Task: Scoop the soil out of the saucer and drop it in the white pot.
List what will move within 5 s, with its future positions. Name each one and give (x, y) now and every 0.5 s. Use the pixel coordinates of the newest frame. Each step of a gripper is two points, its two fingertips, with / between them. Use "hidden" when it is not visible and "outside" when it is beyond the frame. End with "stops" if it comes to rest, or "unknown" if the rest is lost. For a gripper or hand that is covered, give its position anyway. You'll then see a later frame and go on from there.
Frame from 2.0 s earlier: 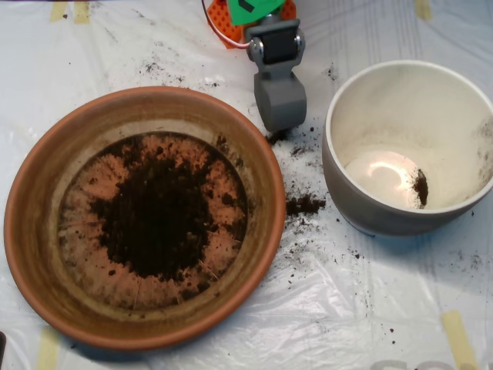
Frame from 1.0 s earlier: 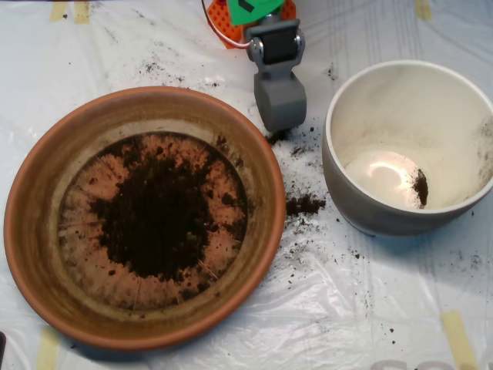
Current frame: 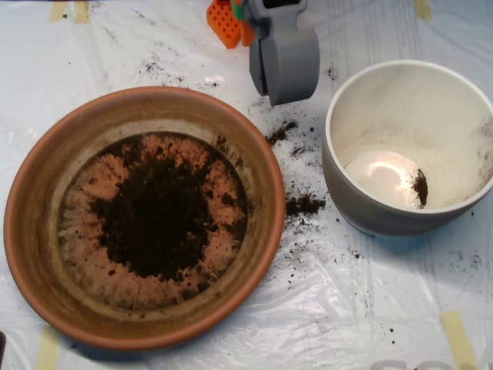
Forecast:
gripper: (292, 84)/(285, 88) (206, 88)/(206, 99) (177, 118)/(181, 113) (169, 160)/(183, 129) (139, 172)/(168, 137) (129, 205)/(161, 161) (126, 220)/(147, 186) (125, 216)/(127, 213) (121, 213)/(121, 213) (136, 194)/(136, 193) (219, 169)/(219, 169)

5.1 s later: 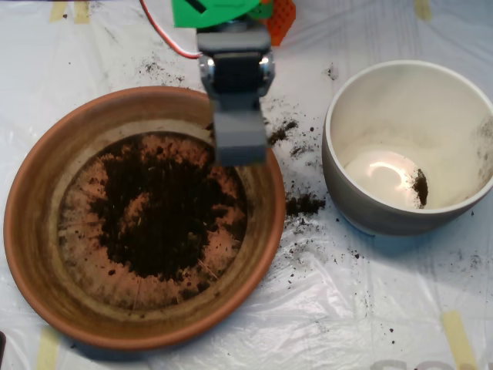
gripper: (245, 165)/(245, 164) (354, 126)/(354, 126) (427, 125)/(413, 123) (430, 115)/(375, 107) (431, 111)/(367, 100) (383, 105)/(336, 94) (259, 126)/(253, 109) (165, 166)/(189, 132) (161, 190)/(187, 141) (152, 202)/(180, 138) (150, 207)/(169, 148)

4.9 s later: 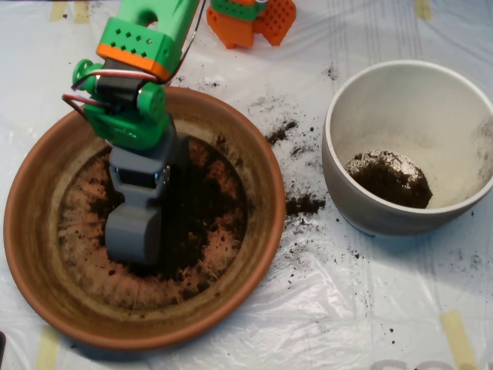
gripper: (152, 206)/(172, 145) (143, 211)/(161, 160) (147, 213)/(159, 174) (148, 219)/(149, 218) (146, 197)/(146, 197) (197, 157)/(197, 156) (295, 116)/(295, 116) (407, 111)/(399, 110) (404, 115)/(369, 107) (407, 125)/(354, 111) (408, 119)/(350, 101)

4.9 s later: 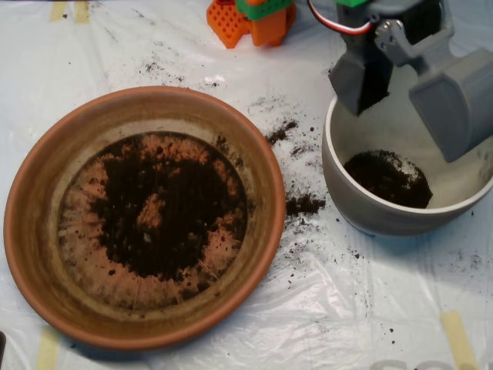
gripper: (410, 119)/(347, 101) (308, 127)/(292, 111) (200, 139)/(211, 124) (162, 159)/(188, 125) (181, 180)/(198, 133) (176, 197)/(193, 149) (182, 199)/(198, 145) (177, 205)/(191, 155) (167, 205)/(179, 162) (166, 211)/(176, 171) (180, 222)/(180, 214)

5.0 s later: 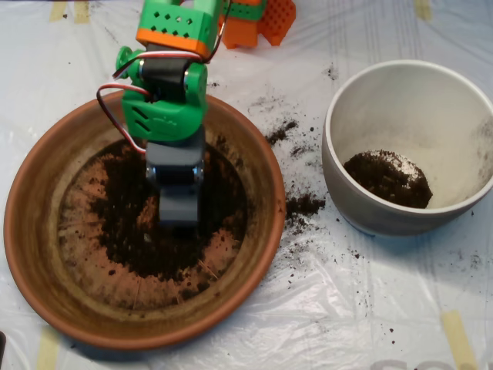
gripper: (180, 222)/(180, 214) (177, 221)/(177, 221) (174, 177)/(174, 176) (247, 104)/(247, 104) (398, 93)/(397, 93) (413, 116)/(374, 106) (413, 120)/(367, 108) (410, 112)/(368, 102) (276, 129)/(265, 117) (200, 160)/(206, 137) (204, 172)/(200, 140)

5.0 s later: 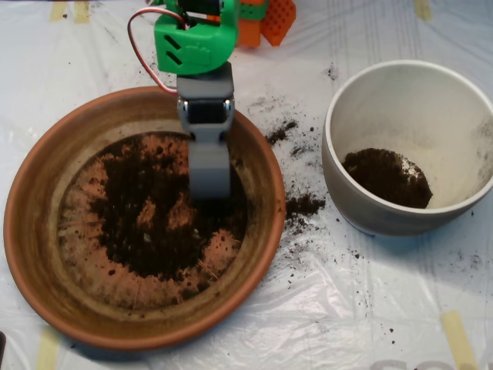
gripper: (204, 172)/(200, 140) (201, 192)/(191, 158) (224, 196)/(209, 165) (214, 197)/(199, 165) (222, 206)/(215, 192) (205, 194)/(205, 194) (241, 142)/(241, 142) (342, 102)/(341, 102) (419, 116)/(413, 115) (438, 112)/(388, 99) (416, 111)/(372, 97)

